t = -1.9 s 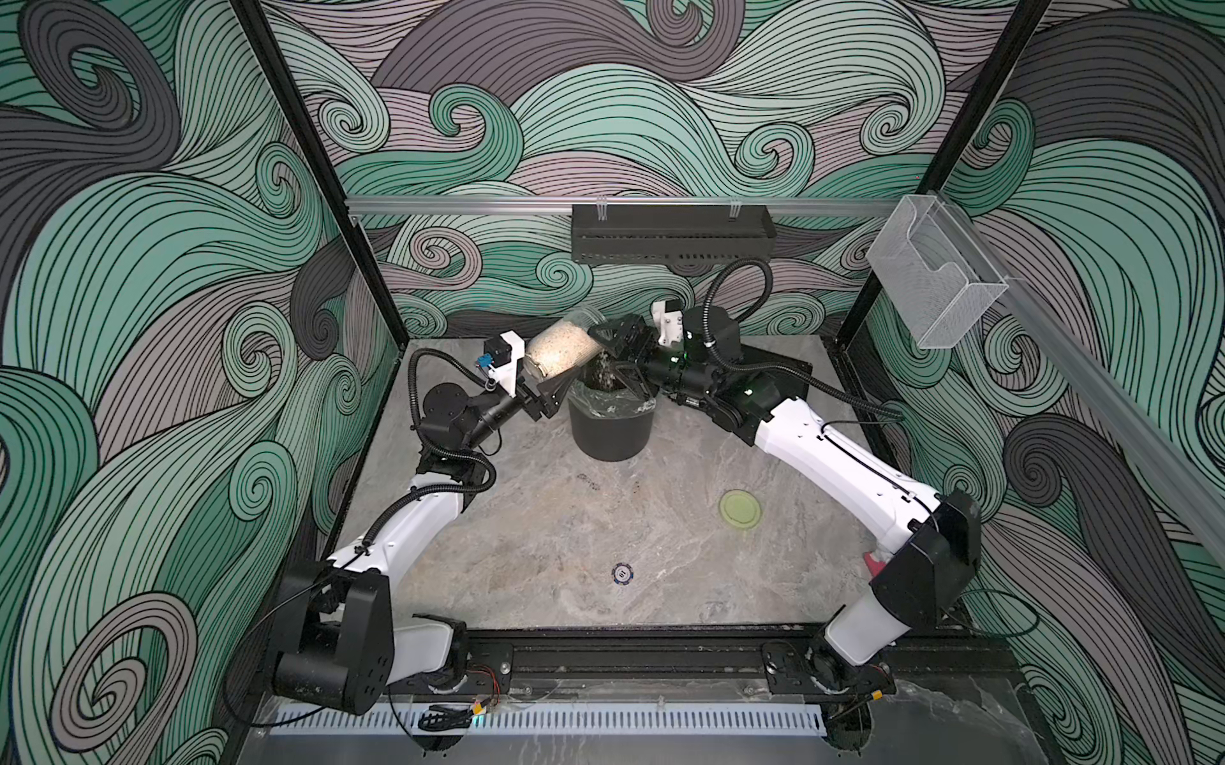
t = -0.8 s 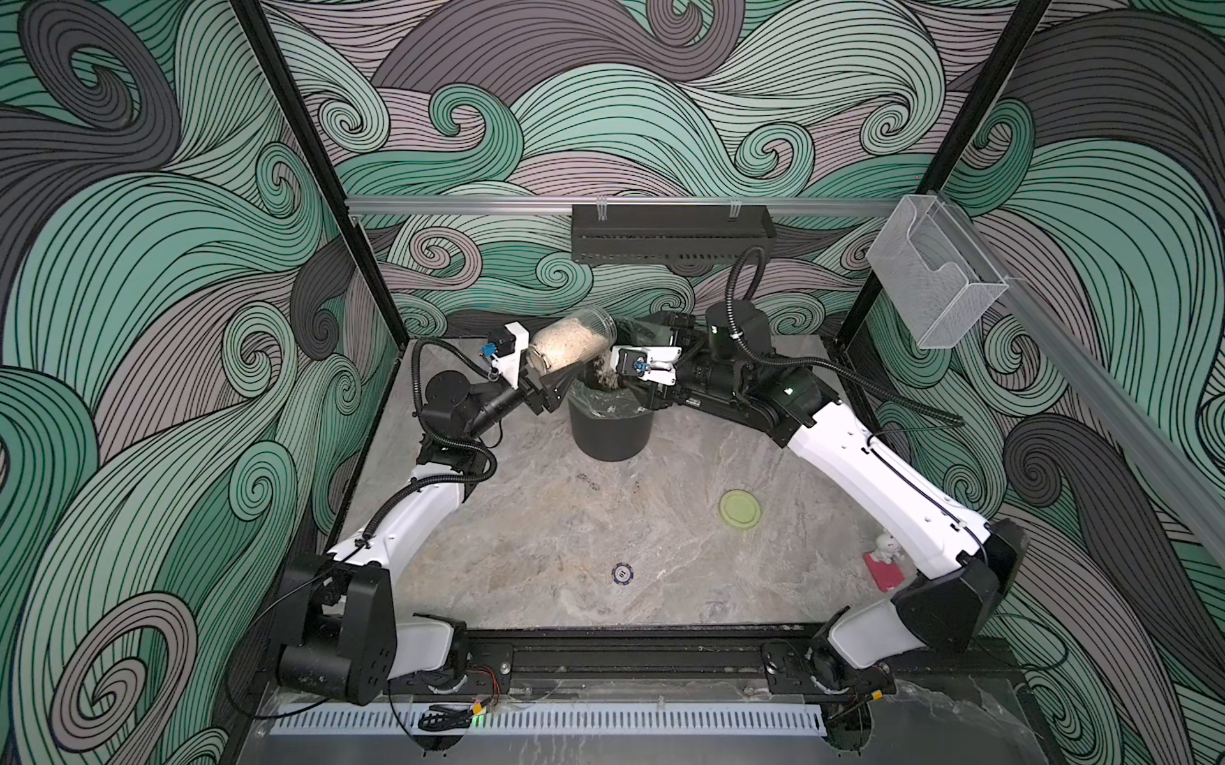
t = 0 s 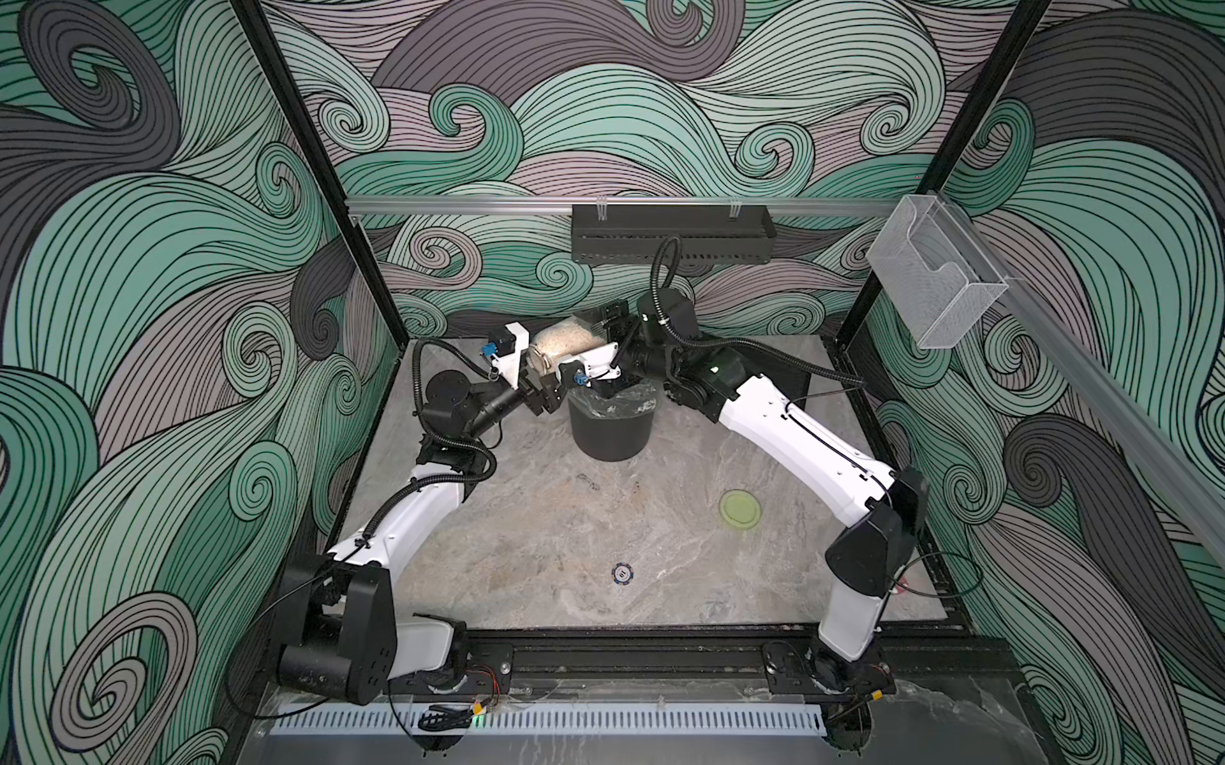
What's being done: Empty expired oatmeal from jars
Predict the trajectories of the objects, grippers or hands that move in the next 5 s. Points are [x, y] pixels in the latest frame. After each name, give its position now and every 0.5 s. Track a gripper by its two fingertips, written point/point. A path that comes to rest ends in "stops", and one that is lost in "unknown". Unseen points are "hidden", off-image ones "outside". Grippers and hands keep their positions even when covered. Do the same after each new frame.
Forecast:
clear jar: [572, 340] [571, 340] [570, 340] [574, 336] [580, 329] [586, 341] [601, 315] [613, 298] [620, 296] [611, 299] [605, 303]
robot's left gripper: [550, 337]/[579, 363] [549, 337]/[579, 363] [547, 335]/[578, 362] [539, 331]/[578, 368] [523, 330]/[565, 366] [509, 333]/[554, 358] [510, 341]/[554, 362] [513, 340]/[556, 357] stops
robot's right gripper: [584, 368]/[577, 314] [577, 360]/[572, 316] [575, 359]/[572, 314] [579, 352]/[581, 307] [581, 348]/[592, 305] [586, 362]/[605, 326] [592, 334]/[620, 303] [592, 320]/[624, 300] [596, 320]/[628, 300] [595, 323]/[627, 298] [591, 334]/[621, 308]

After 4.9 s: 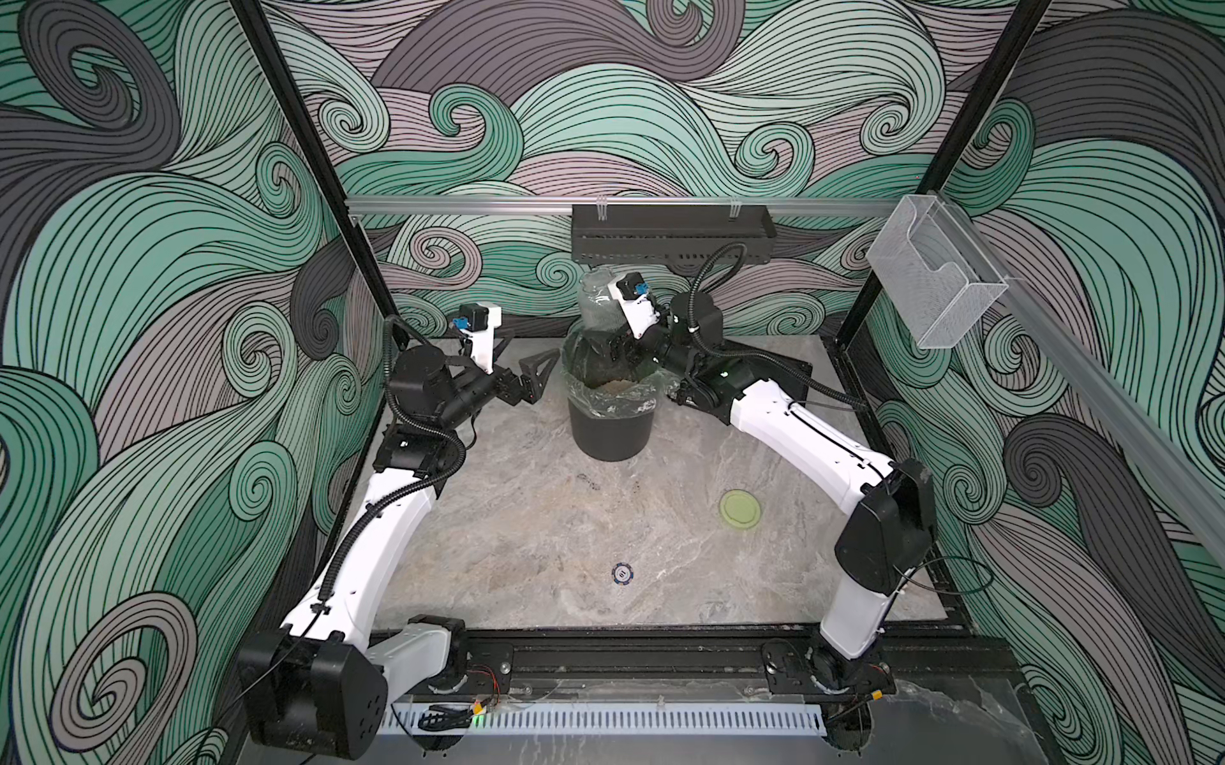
clear jar: [607, 300] [599, 312] [603, 310] [596, 317] [590, 325] [587, 327] [587, 326] [586, 325] [584, 317] [576, 299] [563, 282]
robot's left gripper: [514, 334]/[556, 352] [516, 330]/[558, 350] [531, 324]/[570, 344] [555, 313]/[590, 333] [577, 310]/[609, 329] [584, 309]/[609, 323] [583, 306]/[610, 321] [576, 305]/[605, 316] [573, 301]/[603, 311] [557, 279]/[584, 279] [543, 267]/[556, 258]
robot's right gripper: [587, 330]/[618, 304] [587, 338]/[617, 311] [590, 337]/[621, 311] [586, 343]/[614, 315] [579, 352]/[606, 321] [577, 354]/[603, 322] [577, 353]/[604, 320] [577, 354]/[610, 312] [594, 364]/[629, 321] [660, 301]/[707, 301] [659, 281]/[659, 323]

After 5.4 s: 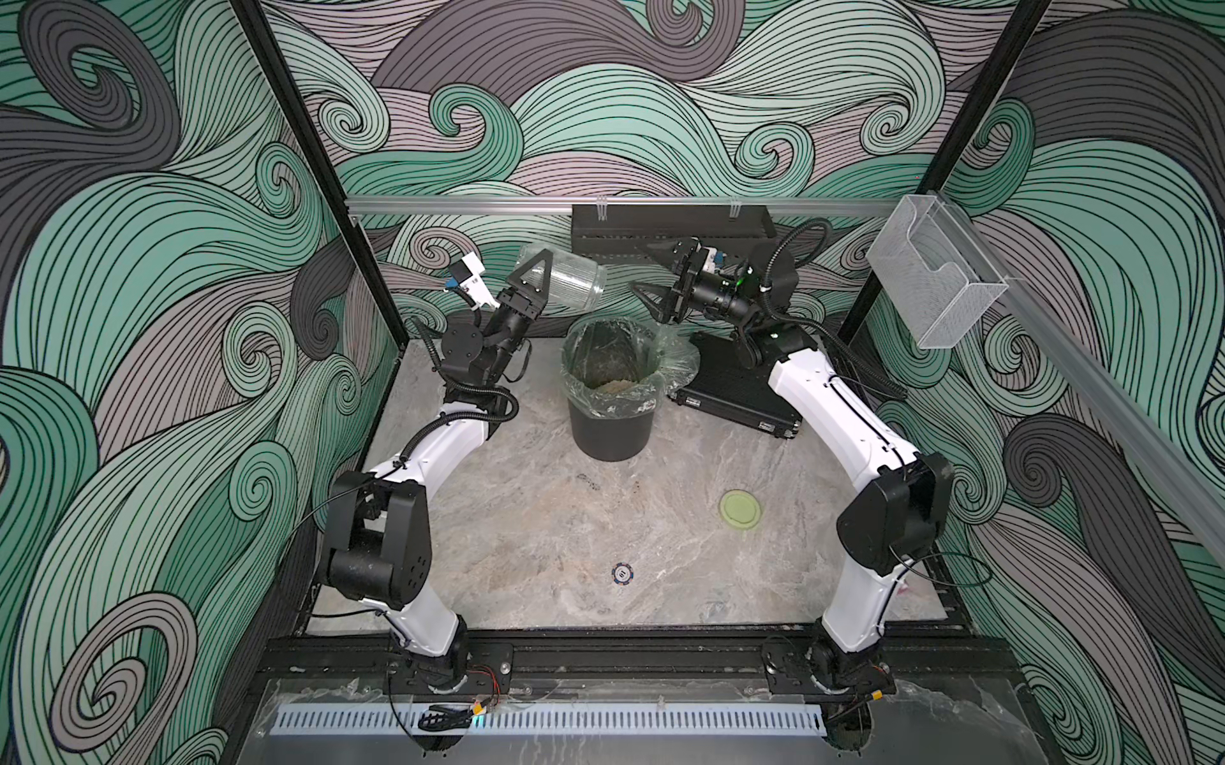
clear jar: [561, 277] [562, 278] [564, 281] [564, 285] [563, 289] [563, 289] [564, 291] [566, 293] [616, 294] [696, 344] [757, 412]
robot's left gripper: [546, 267]/[550, 254] [545, 265]/[545, 251] [545, 276]/[545, 259] [543, 281]/[540, 261] [542, 285]/[538, 263] [544, 285]/[539, 264] [542, 292]/[534, 266] [534, 293]/[528, 265] [509, 298]/[514, 273] [528, 347]/[558, 337] [572, 411]/[606, 436]
robot's right gripper: [637, 245]/[629, 282] [609, 244]/[602, 277] [591, 257]/[589, 278] [588, 265]/[587, 281] [582, 264]/[581, 285] [577, 268]/[577, 279] [574, 269]/[574, 274] [576, 272]/[576, 276] [630, 268]/[630, 272] [721, 305]/[723, 308] [753, 412]/[757, 414]

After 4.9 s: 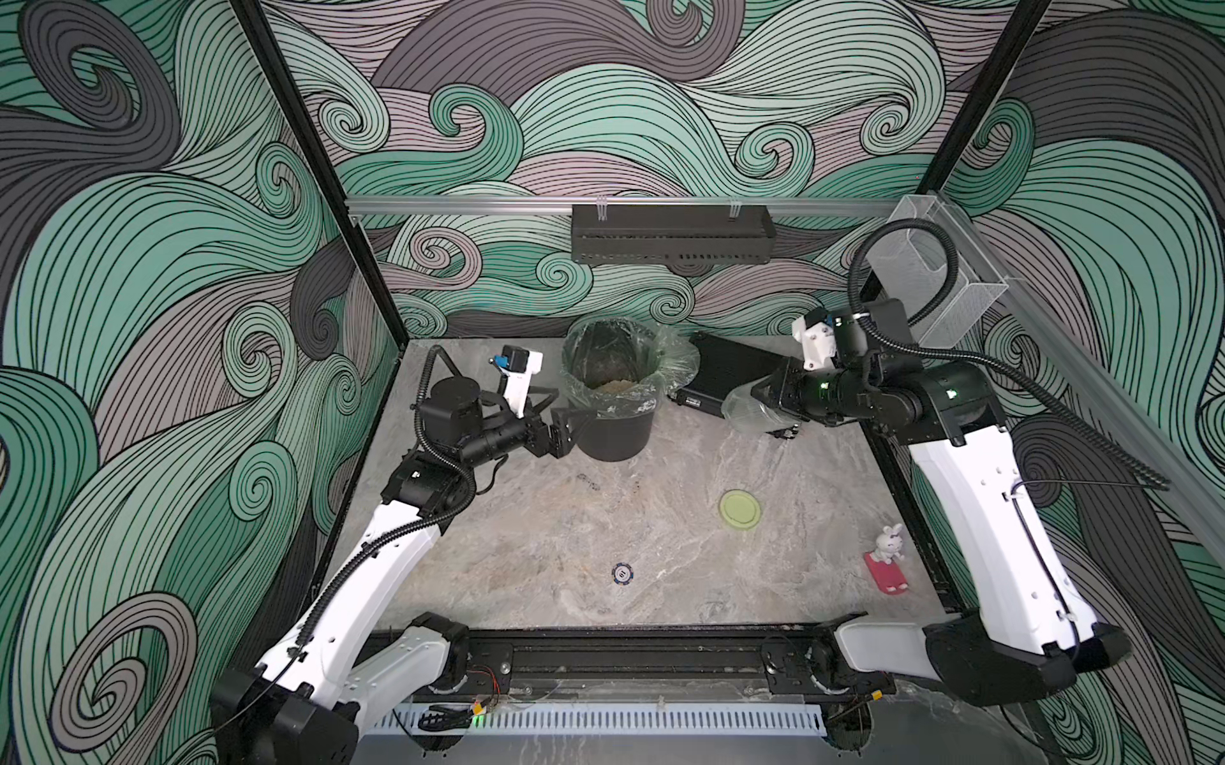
clear jar: [762, 404] [739, 447] [719, 477] [707, 486] stops
robot's left gripper: [560, 394]/[595, 413] [602, 463]/[627, 505] [607, 479]/[630, 523] [606, 477]/[630, 521] [605, 477]/[630, 520] [603, 477]/[629, 520] [587, 460]/[619, 501] [484, 433]/[534, 444] [451, 449]/[499, 448] [439, 434]/[486, 428] [446, 440]/[492, 435]
robot's right gripper: [754, 392]/[758, 393] [728, 467]/[732, 467] [696, 471]/[700, 471] [689, 479]/[693, 479] [686, 483]/[693, 483] [682, 480]/[702, 480] [691, 456]/[733, 456] [744, 461]/[795, 458] [787, 444]/[837, 454] [769, 438]/[816, 445] [761, 434]/[807, 436]

